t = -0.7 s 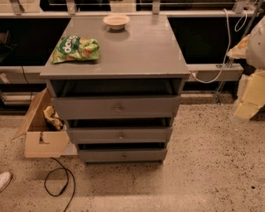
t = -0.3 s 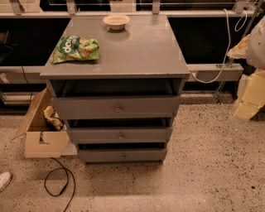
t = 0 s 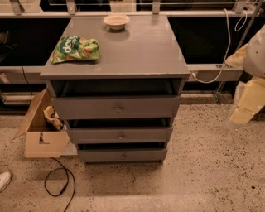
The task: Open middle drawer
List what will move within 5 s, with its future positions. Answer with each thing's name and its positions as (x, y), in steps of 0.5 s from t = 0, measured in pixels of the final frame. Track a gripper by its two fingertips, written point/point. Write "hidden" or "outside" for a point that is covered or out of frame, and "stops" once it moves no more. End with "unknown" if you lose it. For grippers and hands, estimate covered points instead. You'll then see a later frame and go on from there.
robot gripper: (226, 62)/(231, 126) (202, 89)/(201, 144) (188, 102)/(183, 152) (179, 109)/(171, 155) (170, 117)/(162, 159) (162, 123)/(155, 162) (157, 125)/(151, 162) (151, 126)/(147, 162) (147, 126)/(144, 160) (144, 124)/(142, 156) (142, 121)/(140, 152)

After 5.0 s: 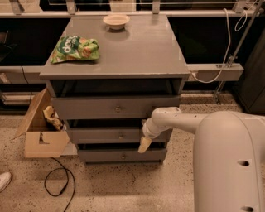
gray wooden drawer: (120, 131) (120, 131) (120, 132) (120, 134) (120, 136) (120, 136) (120, 136) (120, 136) (119, 141) (119, 146) (119, 148)
robot gripper: (142, 121)/(140, 152) (142, 123)/(139, 150) (141, 126)/(139, 148) (140, 130)/(139, 146) (140, 133)/(139, 144) (139, 131)/(139, 149) (138, 129)/(139, 154) (136, 130)/(138, 158) (135, 141)/(136, 160) (134, 153)/(136, 164) (136, 152)/(140, 175)

